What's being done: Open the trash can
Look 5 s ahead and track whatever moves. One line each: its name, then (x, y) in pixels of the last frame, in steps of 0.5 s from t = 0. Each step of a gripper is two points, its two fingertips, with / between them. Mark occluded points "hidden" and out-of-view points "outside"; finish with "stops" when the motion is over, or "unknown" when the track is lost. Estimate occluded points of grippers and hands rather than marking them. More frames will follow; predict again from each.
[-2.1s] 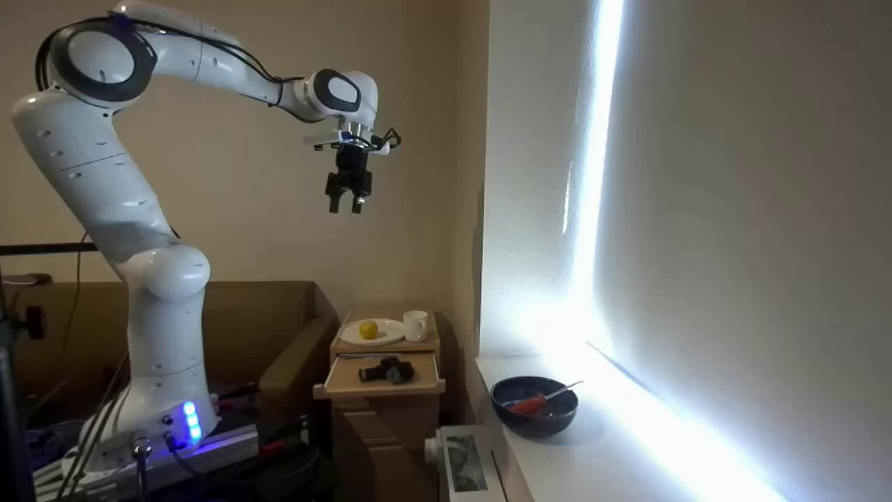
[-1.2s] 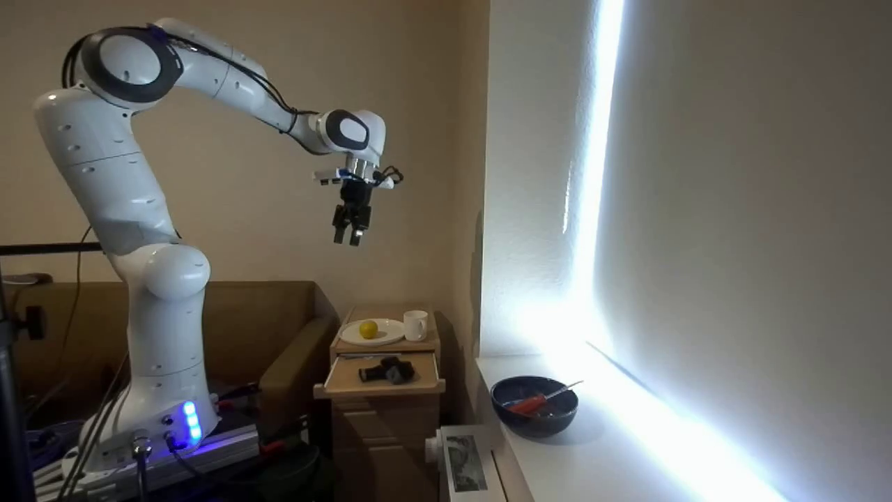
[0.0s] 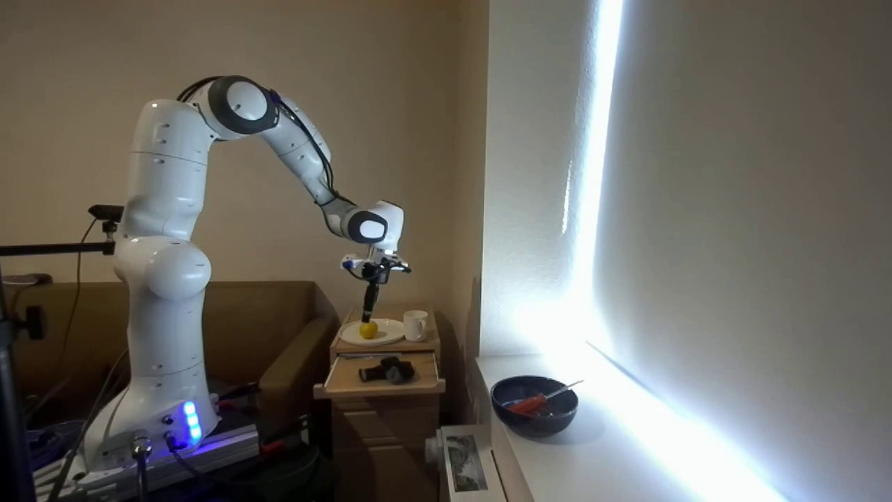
black clamp-like tool: (389, 371) (389, 371) (389, 371) (389, 371) (394, 368) (375, 351) (352, 332) (324, 324) (294, 321) (260, 323) (253, 336)
gripper: (367, 322)/(368, 313) (390, 346)/(399, 334) (388, 357)/(400, 346) (391, 374)/(407, 363) (400, 379)/(414, 371) (400, 374)/(404, 372) (376, 339)/(378, 338) (323, 321)/(323, 320) (308, 319)/(308, 318) (280, 324)/(280, 322) (273, 331)/(273, 330)

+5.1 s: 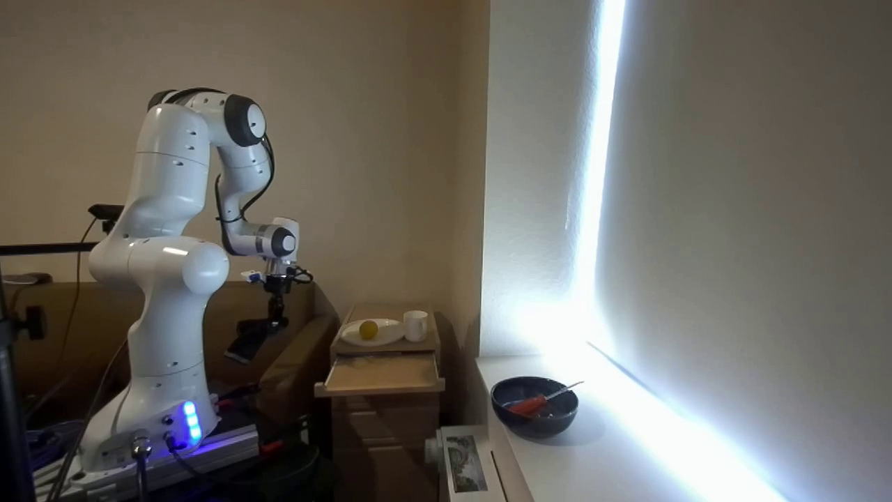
black clamp-like tool: (254, 337) (255, 340) (270, 344) (274, 347) (277, 351) (276, 359) stops
gripper: (274, 333)/(273, 332) (276, 335)/(275, 334) (286, 339)/(286, 338) (290, 340)/(290, 339) (294, 345)/(294, 344) (291, 357)/(292, 356) (297, 359)/(299, 355) (283, 360)/(284, 355) (302, 338)/(305, 334) (308, 337)/(321, 337) (308, 373)/(330, 370)

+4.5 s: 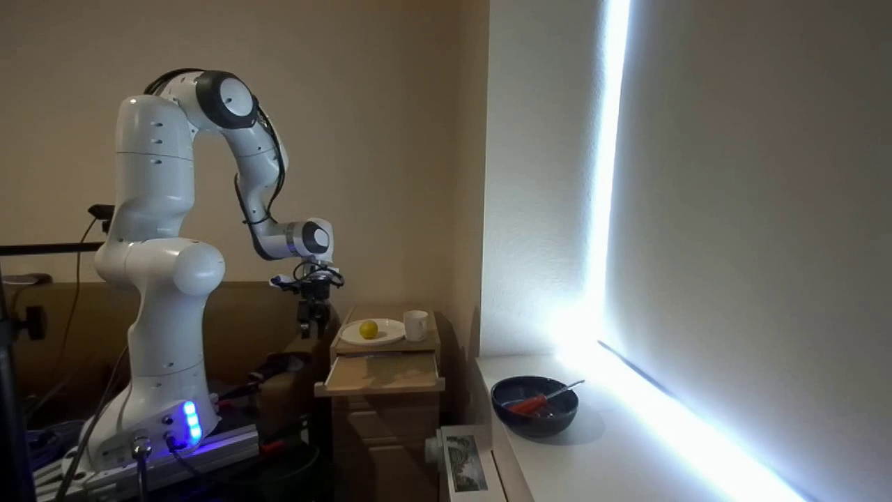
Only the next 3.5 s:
gripper: (308, 338)/(321, 339) (309, 375)/(331, 372) (309, 401)/(337, 394) (307, 404)/(336, 398) (317, 411)/(347, 405) (334, 385)/(363, 381) (336, 368)/(361, 364) (336, 377)/(362, 371)

